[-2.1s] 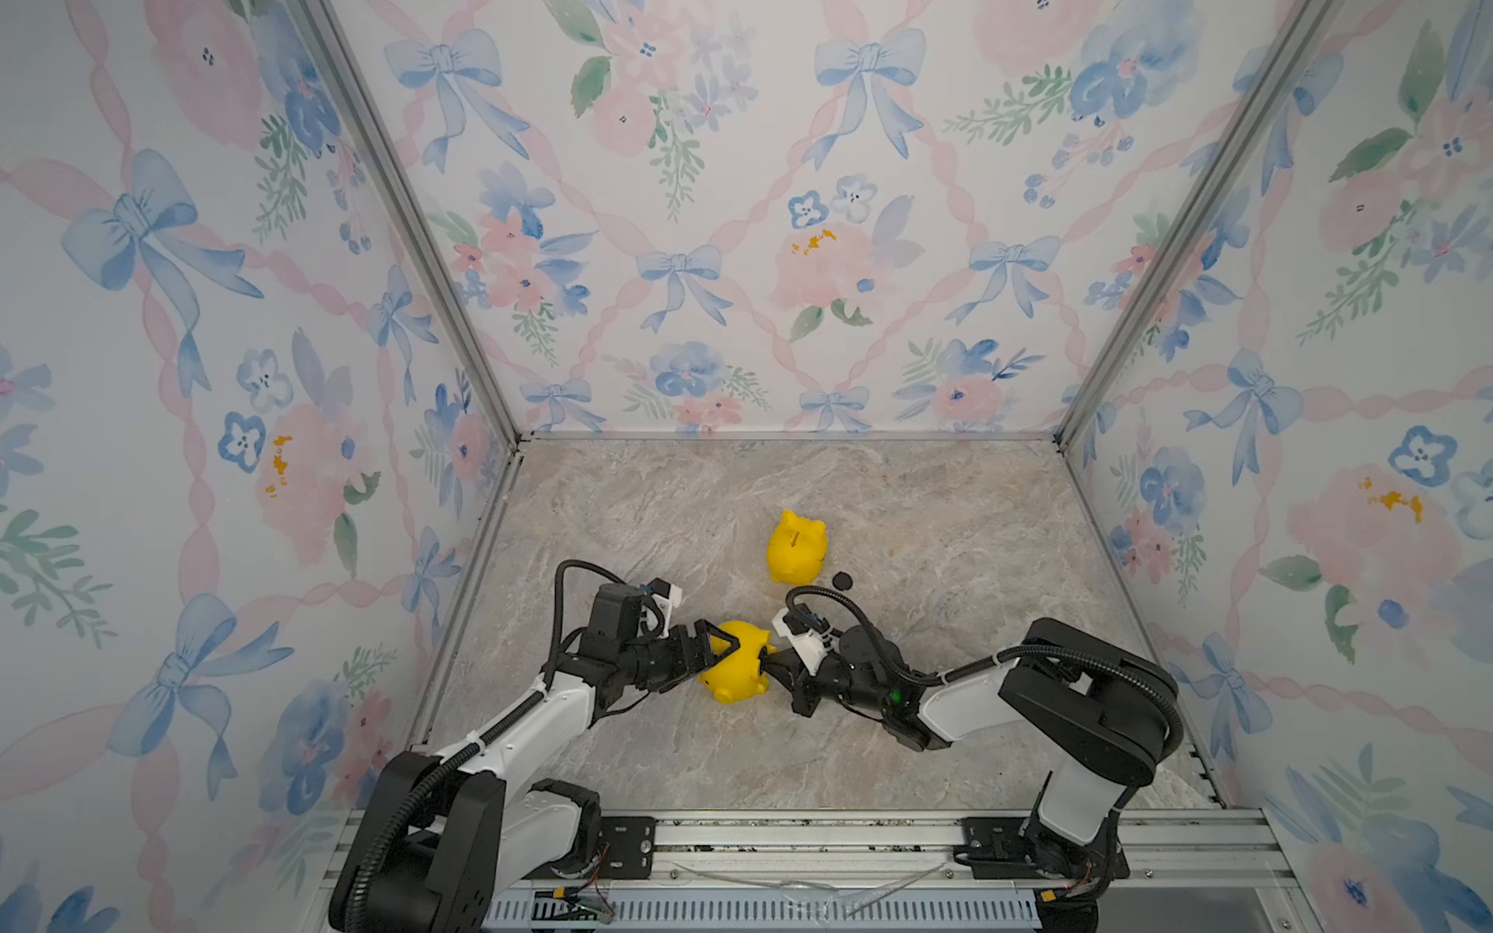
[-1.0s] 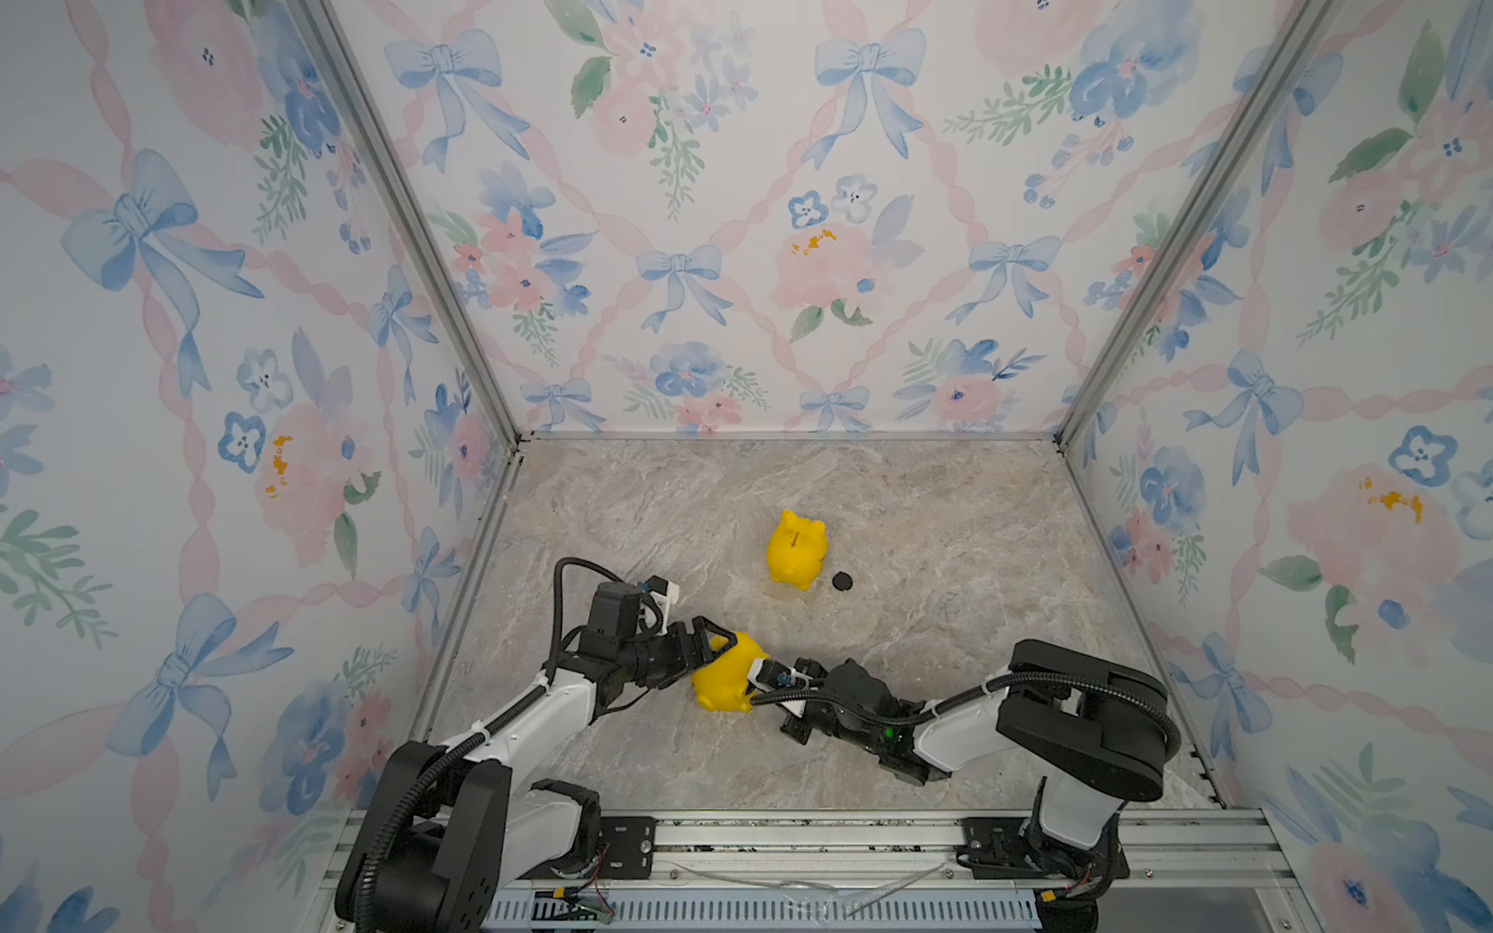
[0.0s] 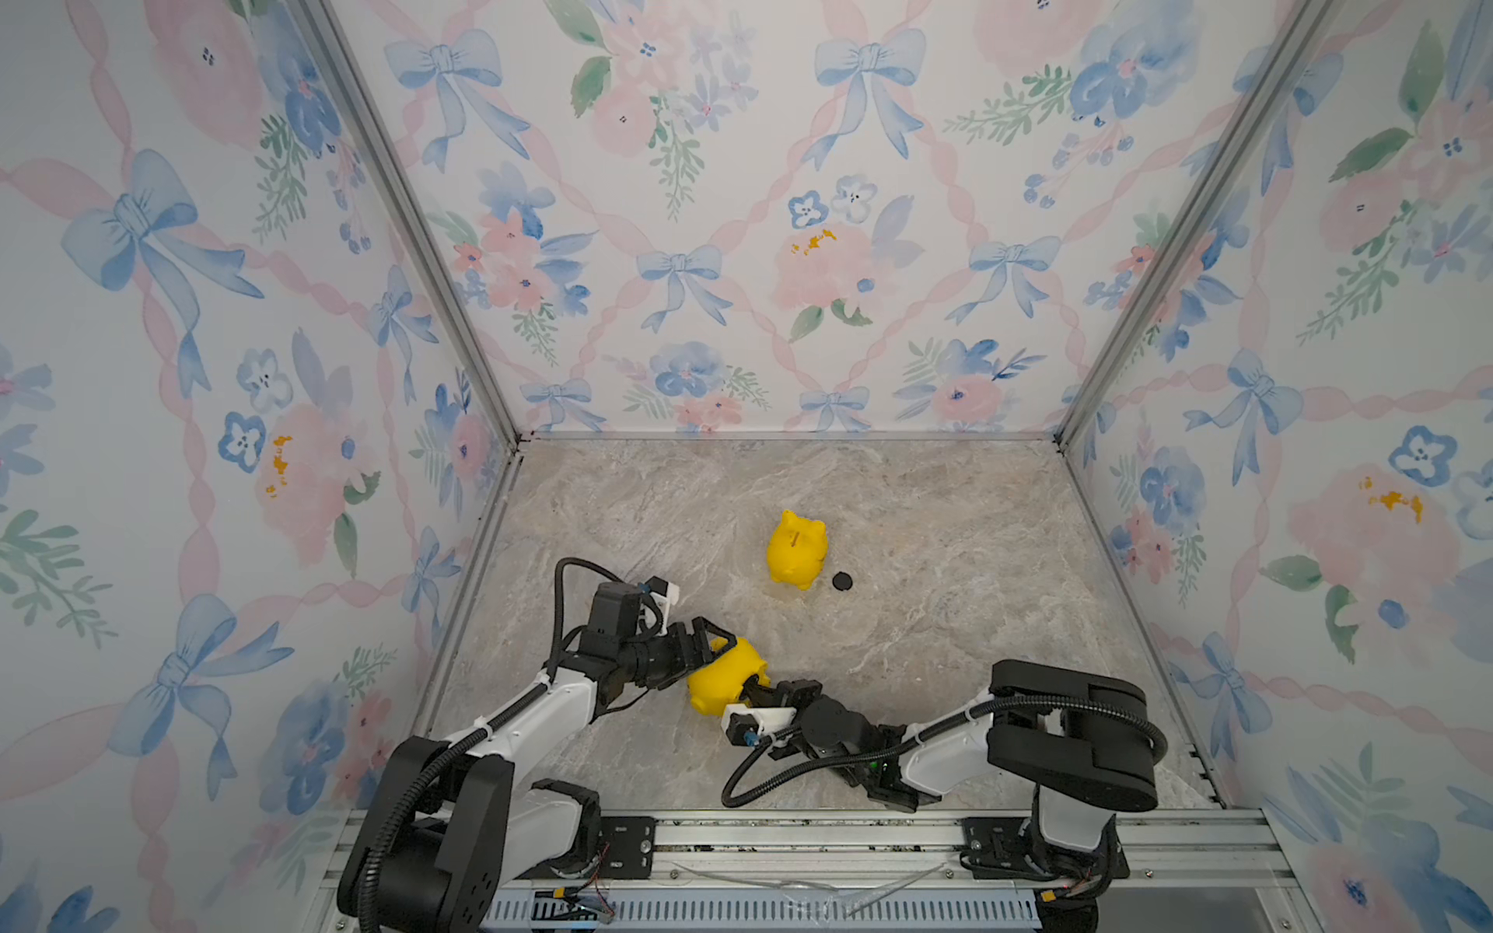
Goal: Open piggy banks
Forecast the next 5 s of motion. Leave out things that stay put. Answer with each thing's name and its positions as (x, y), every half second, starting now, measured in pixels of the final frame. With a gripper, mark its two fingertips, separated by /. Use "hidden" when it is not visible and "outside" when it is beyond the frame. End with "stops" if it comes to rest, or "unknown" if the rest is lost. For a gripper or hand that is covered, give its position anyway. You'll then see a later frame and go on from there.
black round plug: (749, 688) (746, 686) (746, 686) (745, 688) (752, 691) (767, 693) (805, 677) (865, 648) (883, 654) (881, 675) (880, 683)
robot's right gripper: (747, 688)/(747, 687) (746, 685)/(746, 684) (746, 683)/(746, 682) (744, 685)/(744, 684) (751, 690)/(751, 689) (765, 697)/(765, 696) (793, 679)/(794, 678) (872, 649)/(872, 648) (881, 653)/(883, 653) (876, 681)/(886, 678) (785, 708)/(810, 691)

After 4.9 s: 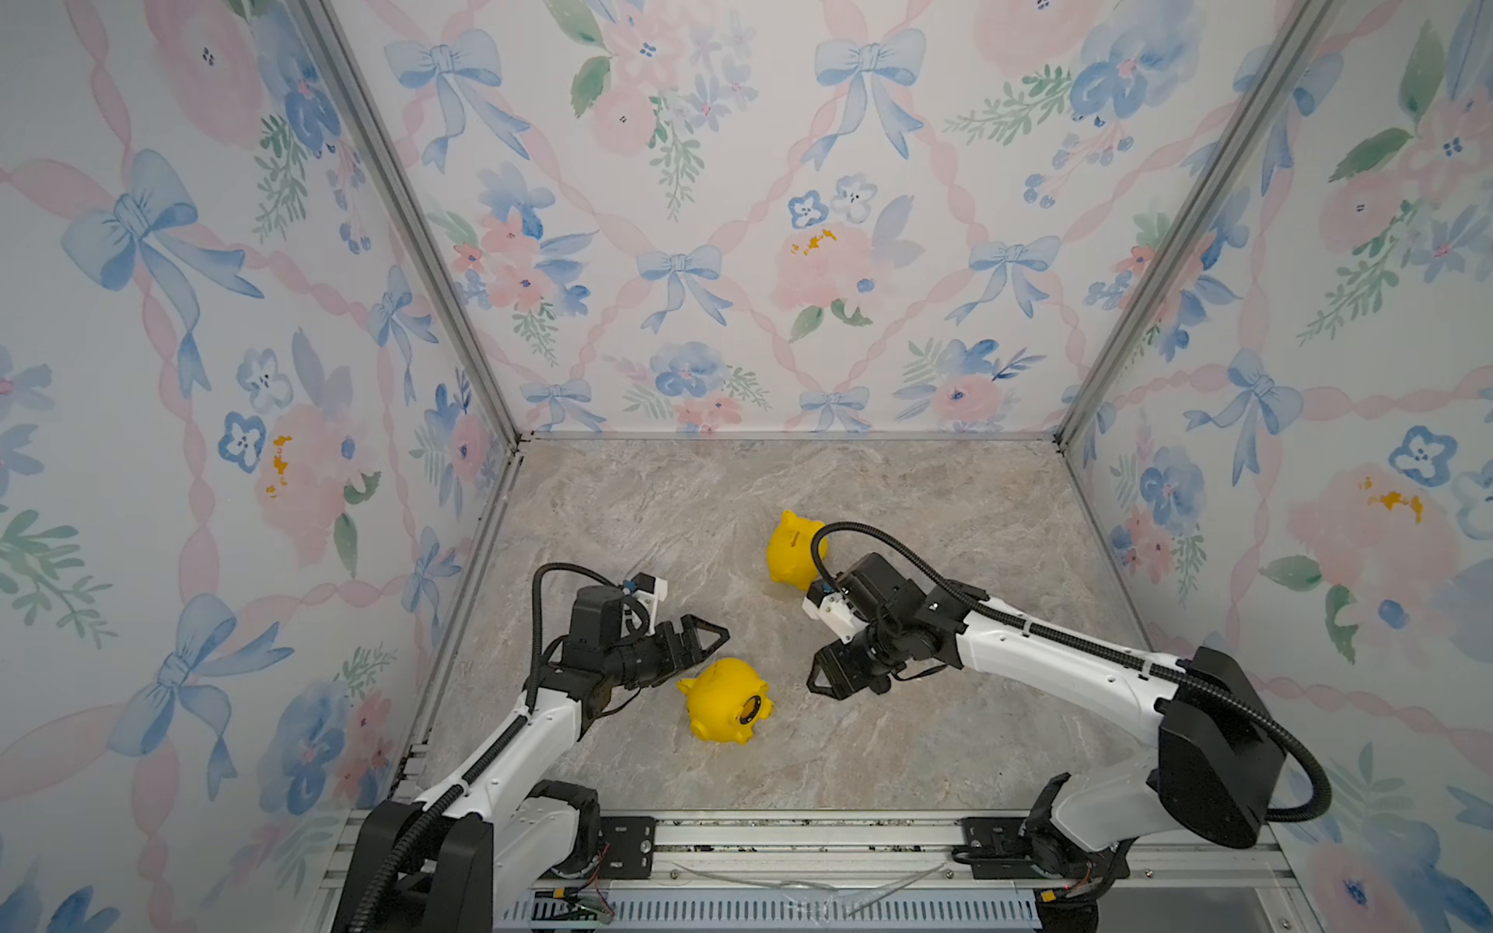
yellow piggy bank: (725, 700) (725, 702) (721, 693) (719, 690) (721, 688) (725, 688) (733, 688) (741, 691) (749, 695) (754, 690) (758, 686)
robot's left gripper: (694, 653)/(727, 634) (679, 655)/(714, 633) (688, 656)/(722, 636) (695, 657)/(728, 638) (700, 654)/(733, 637) (701, 655)/(733, 639) (676, 663)/(711, 641) (690, 697)/(723, 670) (714, 698)/(745, 670) (720, 687)/(751, 660) (709, 662)/(741, 639)
robot's right gripper: (810, 687)/(835, 674) (734, 759)/(758, 742) (716, 723)/(742, 719) (733, 685)/(761, 690) (731, 679)/(760, 685) (734, 669)/(763, 678) (739, 671)/(767, 677) (753, 665)/(777, 668) (751, 675)/(768, 677) (754, 669)/(764, 676) (768, 662)/(785, 664)

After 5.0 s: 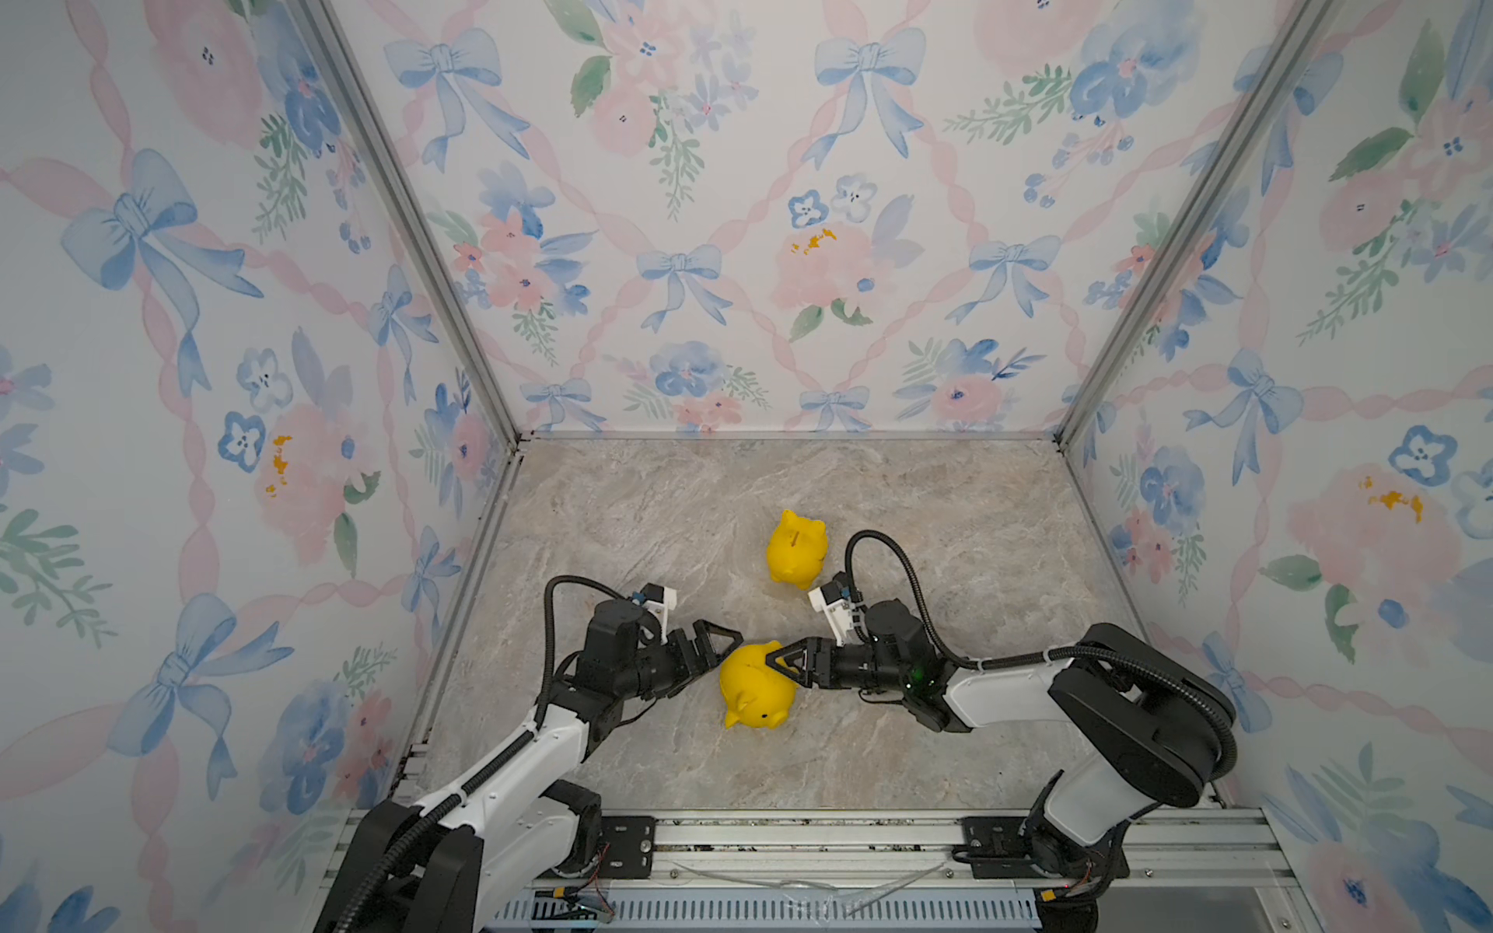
yellow piggy bank: (758, 686) (744, 716) (742, 714) (746, 716) (743, 703) (750, 680) (744, 665) (735, 658) stops
robot's left gripper: (709, 662)/(741, 639) (704, 710)/(732, 687) (702, 712)/(735, 688) (712, 715)/(742, 692) (714, 706)/(744, 680) (717, 675)/(749, 653) (709, 677)/(740, 659) (702, 689)/(735, 668) (698, 681)/(731, 661) (683, 665)/(715, 643) (693, 629)/(723, 609)
robot's right gripper: (768, 662)/(785, 664) (778, 680)/(800, 682) (778, 700)/(797, 695) (747, 714)/(763, 711) (742, 694)/(748, 697) (766, 667)/(771, 670) (780, 660)/(785, 664) (778, 663)/(785, 669) (766, 648)/(774, 652) (754, 629)/(767, 630) (745, 635)/(758, 632)

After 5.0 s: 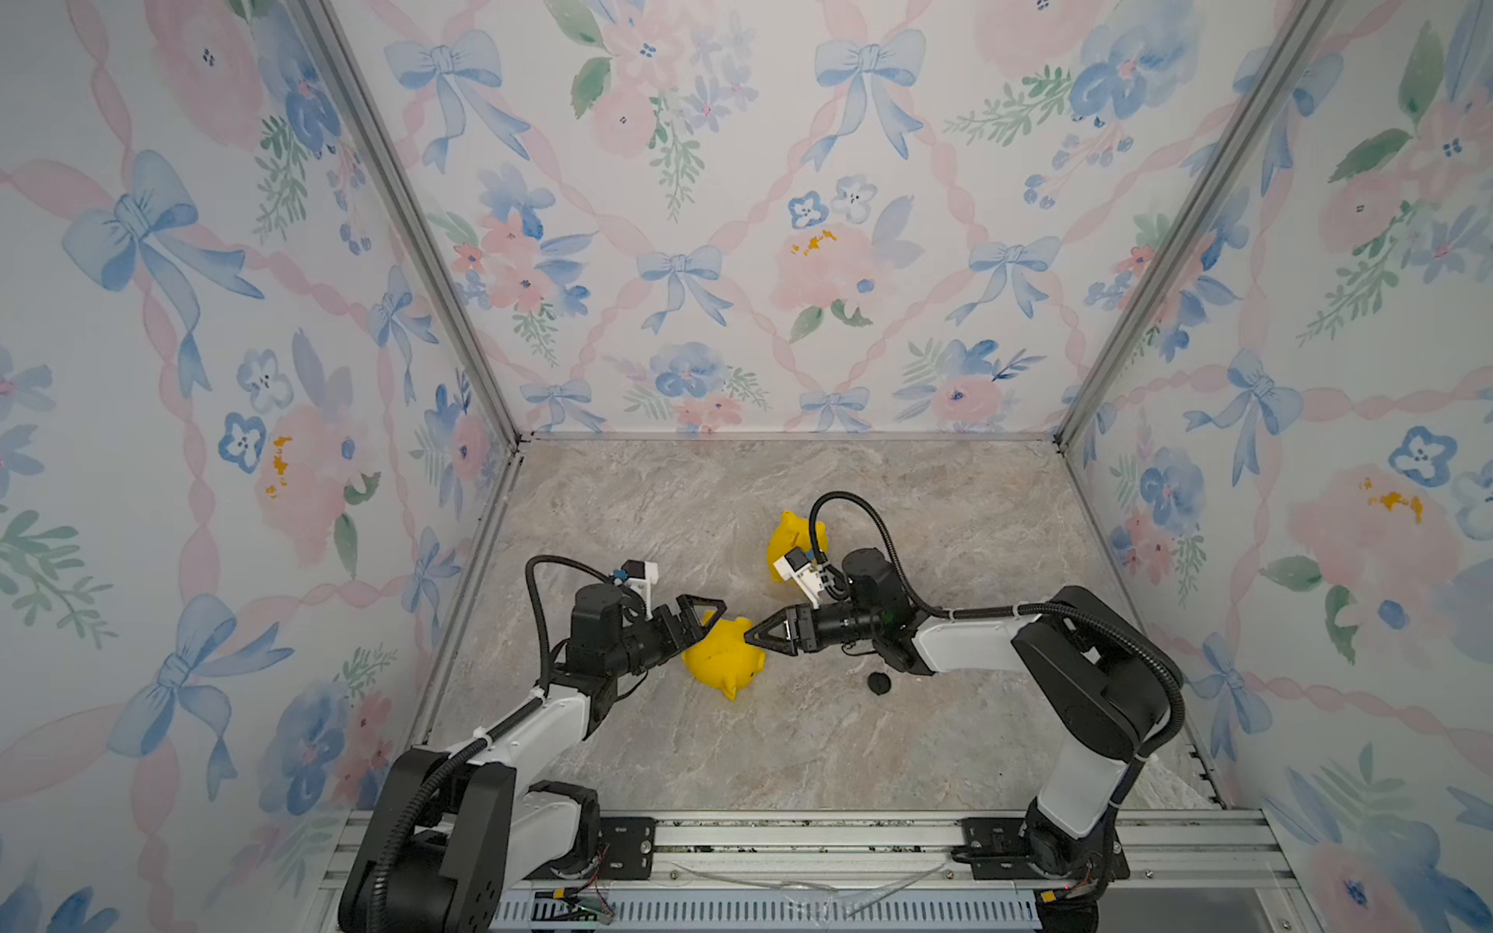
robot's left gripper: (694, 626)/(724, 606) (699, 591)/(731, 574) (669, 601)/(708, 580) (658, 628)/(697, 606) (668, 646)/(704, 622) (669, 649)/(704, 625) (669, 667)/(700, 642) (672, 688)/(703, 661) (664, 668)/(693, 648) stops
robot's right gripper: (745, 638)/(758, 635) (761, 662)/(776, 655) (741, 621)/(755, 615) (728, 636)/(738, 630) (734, 667)/(745, 663) (731, 655)/(741, 656) stops

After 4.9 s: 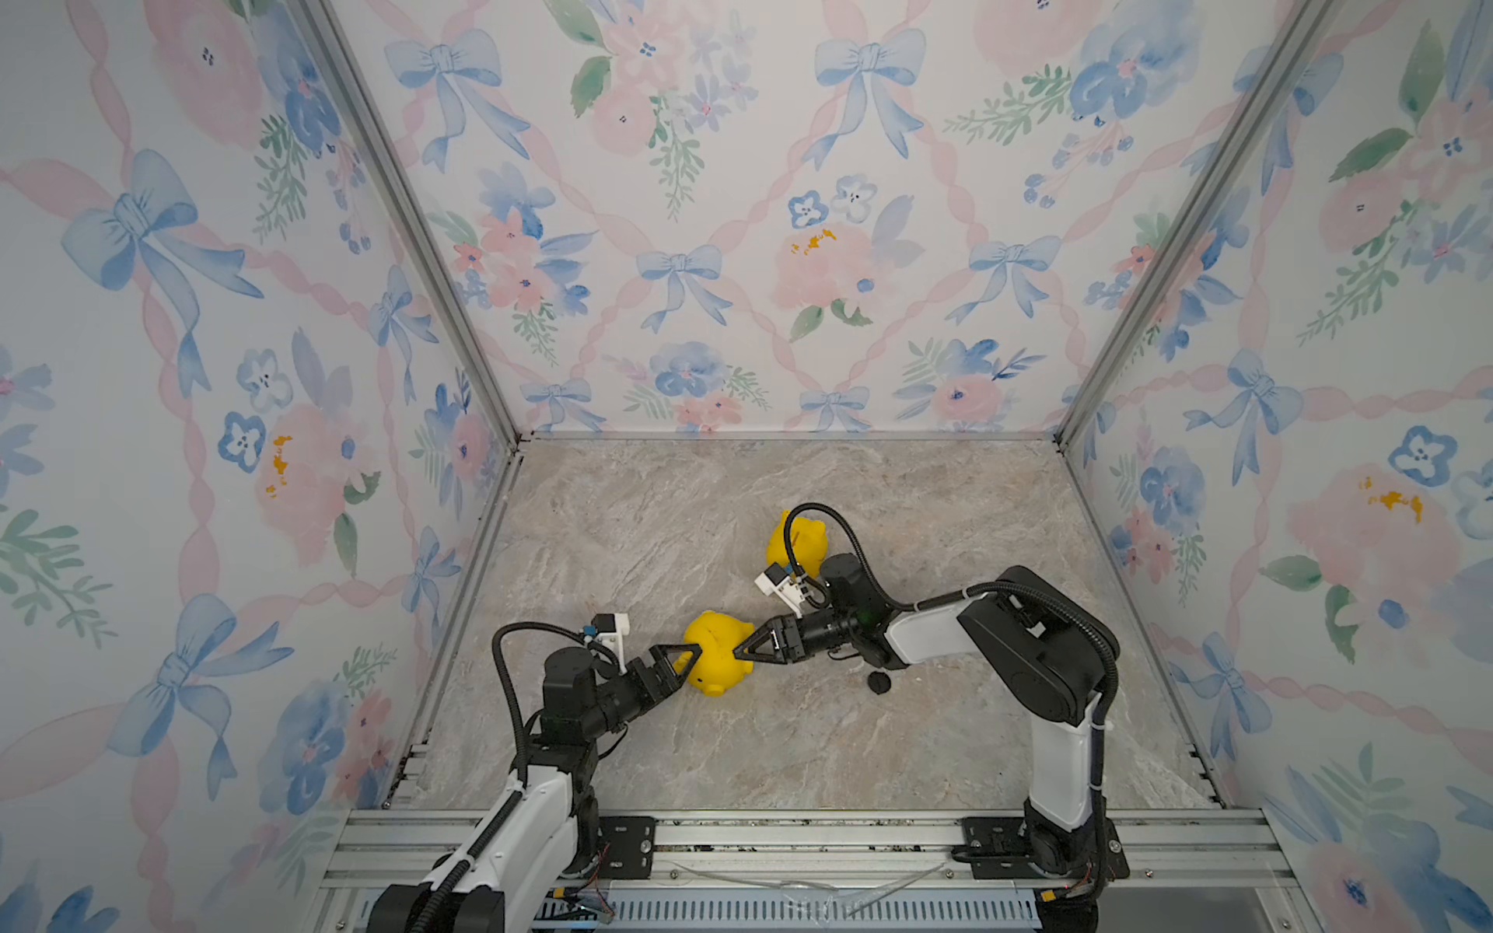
robot's right gripper: (737, 653)/(748, 653) (738, 657)/(752, 658) (738, 657)/(752, 658) (738, 657)/(752, 658) (742, 651)/(755, 652) (725, 621)/(736, 622) (705, 637)/(714, 638) (697, 640)/(706, 643) (699, 639)/(709, 640) stops

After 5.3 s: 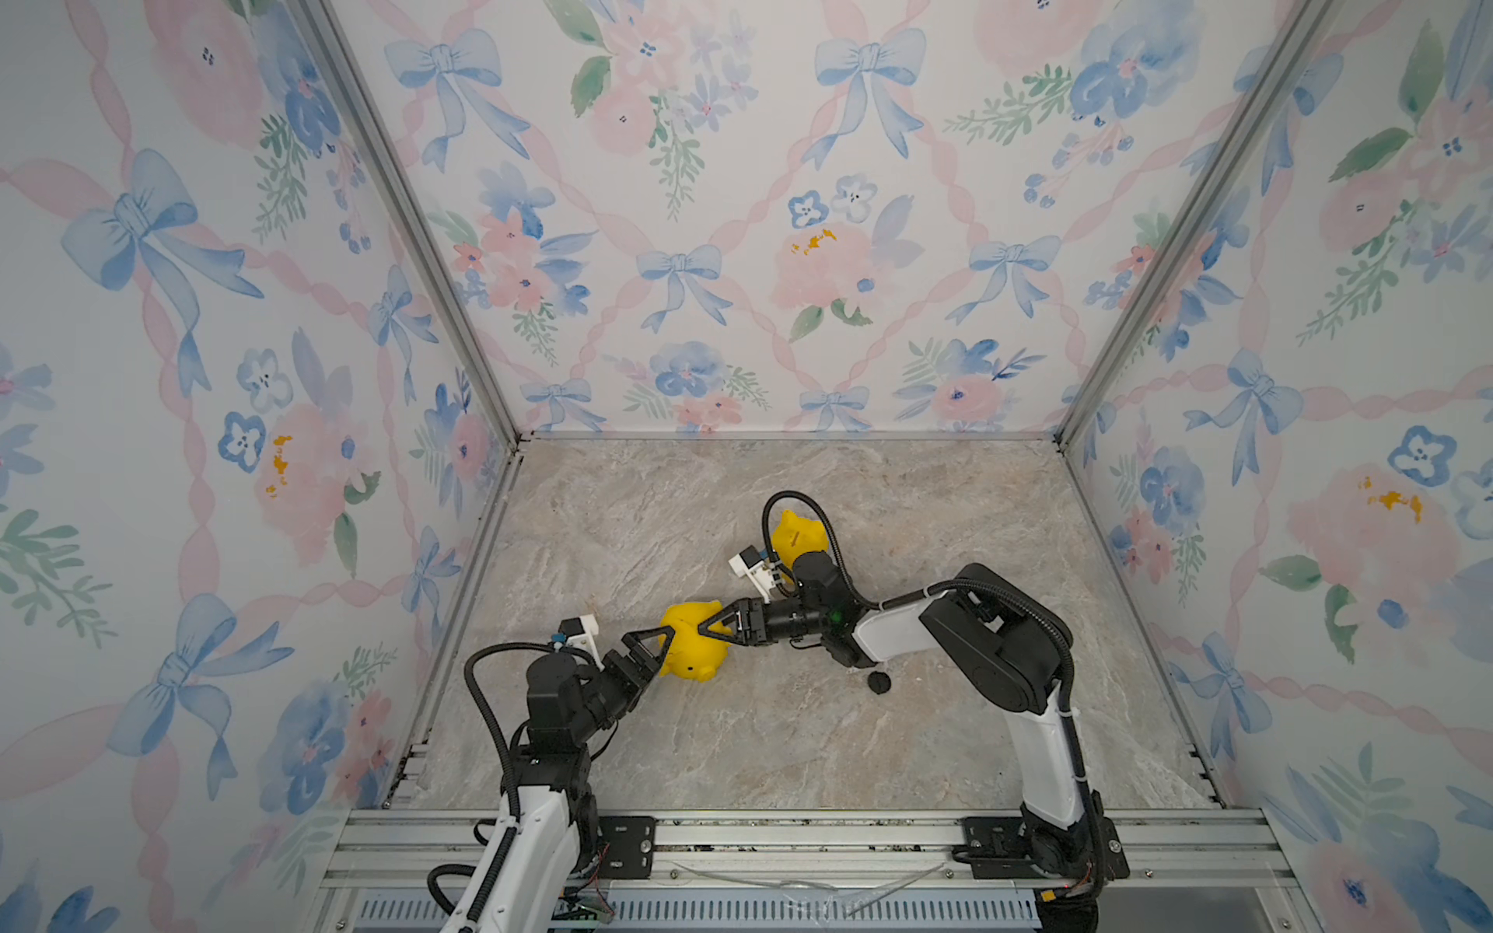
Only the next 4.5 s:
yellow piggy bank: (693, 639) (695, 636) (695, 633) (697, 628) (700, 623) (700, 623) (701, 624) (703, 627) (709, 632) (731, 633)
robot's left gripper: (652, 663)/(672, 631) (654, 676)/(673, 640) (659, 668)/(675, 632) (662, 668)/(678, 630) (667, 657)/(683, 625) (668, 653)/(682, 625) (669, 653)/(683, 626) (669, 658)/(687, 633) (667, 657)/(690, 632) (686, 646)/(721, 628)
robot's right gripper: (700, 630)/(712, 631) (699, 629)/(713, 630) (698, 625)/(710, 628) (700, 619)/(712, 624) (703, 613)/(715, 618) (703, 613)/(714, 618) (704, 612)/(715, 618) (722, 608)/(734, 618) (731, 593)/(748, 596) (763, 592)/(791, 584)

